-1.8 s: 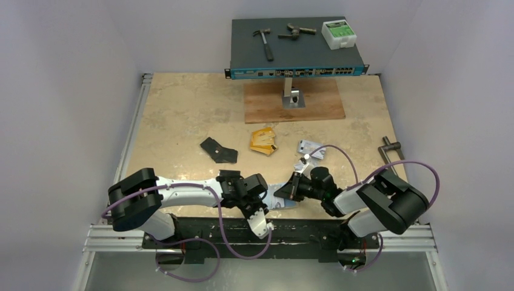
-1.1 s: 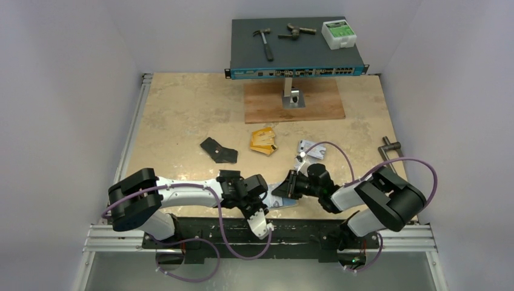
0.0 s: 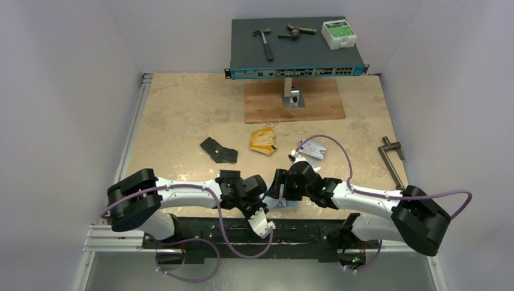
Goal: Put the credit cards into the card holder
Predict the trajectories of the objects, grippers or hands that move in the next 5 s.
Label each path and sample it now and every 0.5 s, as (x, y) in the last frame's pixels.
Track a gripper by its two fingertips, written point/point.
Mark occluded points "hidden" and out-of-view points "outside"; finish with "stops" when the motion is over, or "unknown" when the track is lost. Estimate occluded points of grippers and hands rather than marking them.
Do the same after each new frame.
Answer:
robot's left gripper: (259, 203)/(256, 206) (260, 202)/(257, 205) (261, 201)/(258, 204) (260, 202)/(258, 204) (259, 204)/(257, 205) (258, 204)/(256, 206) (260, 202)/(259, 204) (260, 201)/(259, 202) (259, 198)/(258, 199) (254, 172)/(254, 177) (247, 178)/(247, 183)
robot's right gripper: (267, 193)/(282, 195) (265, 195)/(281, 196) (261, 198)/(279, 197) (261, 199)/(280, 197) (265, 202)/(285, 200) (263, 206)/(283, 202) (260, 208)/(277, 203) (259, 209)/(275, 205) (264, 194)/(283, 192) (289, 198)/(312, 200) (291, 200)/(309, 207)

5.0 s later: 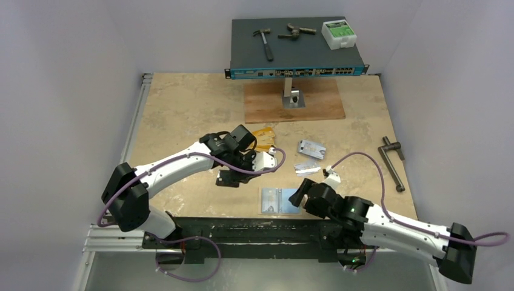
beige card holder with blue lining: (280, 201) (275, 200) (275, 196) (279, 195) (276, 194) (277, 194) (277, 194) (277, 194) (277, 194) (273, 193) (279, 183)
robot's left gripper: (248, 178)/(248, 183) (252, 195)/(251, 199) (259, 193)/(258, 196) (260, 192)/(259, 195) (258, 190)/(258, 192) (258, 183)/(257, 186) (258, 186)/(258, 189) (262, 184)/(262, 187) (258, 182)/(257, 184) (255, 180)/(255, 182) (252, 164)/(253, 166)
robot's right gripper: (290, 199)/(308, 206) (286, 199)/(298, 208) (285, 190)/(292, 198) (284, 199)/(298, 206) (291, 197)/(293, 199) (290, 199)/(296, 203) (287, 197)/(295, 201) (288, 197)/(302, 203) (291, 194)/(303, 201) (290, 196)/(292, 197) (290, 177)/(291, 177)

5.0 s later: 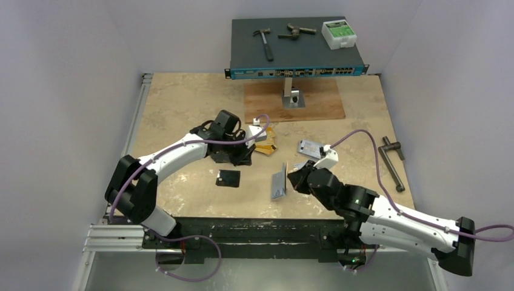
beige card holder with blue lining: (279, 182) (264, 165) (263, 150) (256, 146) (268, 157) (270, 190) (278, 198) (285, 204) (285, 204) hidden hidden
robot's left gripper: (251, 162)/(252, 164) (255, 154)/(256, 155) (269, 156)/(270, 157) (274, 153)/(274, 153) (268, 150)/(268, 150) (266, 153)/(266, 153) (259, 148)/(259, 148) (258, 151)/(258, 151) (257, 150)/(257, 150) stops
robot's right gripper: (289, 175)/(290, 175) (275, 156)/(276, 156) (265, 136)/(266, 136) (264, 135)/(265, 135) (271, 151)/(273, 151) (263, 176)/(265, 177) (269, 191)/(270, 191) (269, 200)/(287, 199) (267, 212)/(285, 207) (273, 212)/(282, 208) (274, 211)/(281, 208)

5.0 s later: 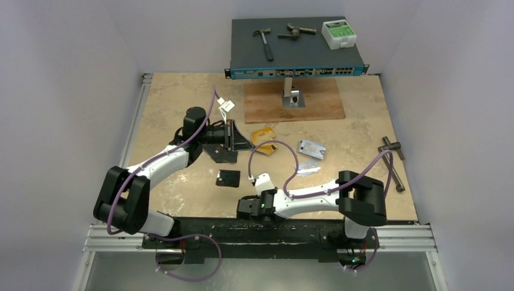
beige card holder with blue lining: hidden hidden (283, 198) hidden (282, 198) (282, 199) (284, 199) (284, 199) (280, 179) (288, 176) (275, 198)
robot's left gripper: (254, 147)/(255, 147) (253, 145)/(253, 145) (254, 147)/(254, 147) (254, 147)/(254, 147) (272, 169)/(272, 170) (274, 200)/(274, 201) (273, 201)/(273, 203) (274, 200)/(273, 201) (266, 165)/(265, 170) (242, 152)/(243, 157) (218, 148)/(219, 152)
robot's right gripper: (274, 211)/(281, 208) (283, 202)/(288, 202) (277, 203)/(292, 204) (283, 184)/(298, 187) (287, 196)/(302, 202) (279, 190)/(291, 197) (281, 191)/(291, 198) (284, 193)/(288, 196) (285, 171)/(286, 171) (283, 167)/(284, 166) (271, 190)/(272, 189)

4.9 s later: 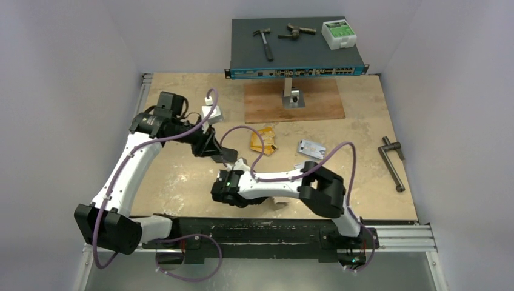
robot's left gripper: (222, 149)/(223, 153) (212, 149)/(214, 152) (225, 167)/(226, 171) (233, 184)/(232, 188) (252, 196)/(248, 200) (262, 197)/(258, 200) (274, 183)/(270, 186) (258, 160)/(255, 164) (244, 144)/(245, 170) (258, 164)/(257, 181) (271, 185)/(261, 204)
robot's right gripper: (273, 189)/(274, 188) (256, 204)/(268, 194) (272, 180)/(287, 177) (280, 184)/(283, 184) (286, 184)/(287, 184) (293, 189)/(294, 189) (289, 194)/(291, 194) (287, 190)/(288, 190) (291, 188)/(304, 188) (288, 183)/(310, 185) (289, 187)/(302, 187)

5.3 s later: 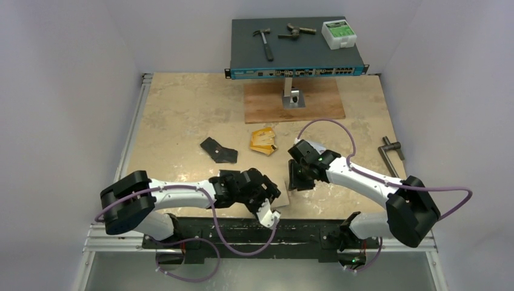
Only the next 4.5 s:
robot's left gripper: (277, 187)/(266, 202) (272, 199)/(266, 206) (273, 201)/(267, 207) stops
robot's right gripper: (290, 188)/(297, 189) (290, 189)/(296, 189) (293, 187)/(295, 187) (294, 187)/(295, 187) (284, 186)/(285, 186) (279, 188)/(280, 188) (278, 189)/(279, 189) (276, 189)/(277, 189) (278, 191)/(280, 191) (279, 195)/(280, 195)

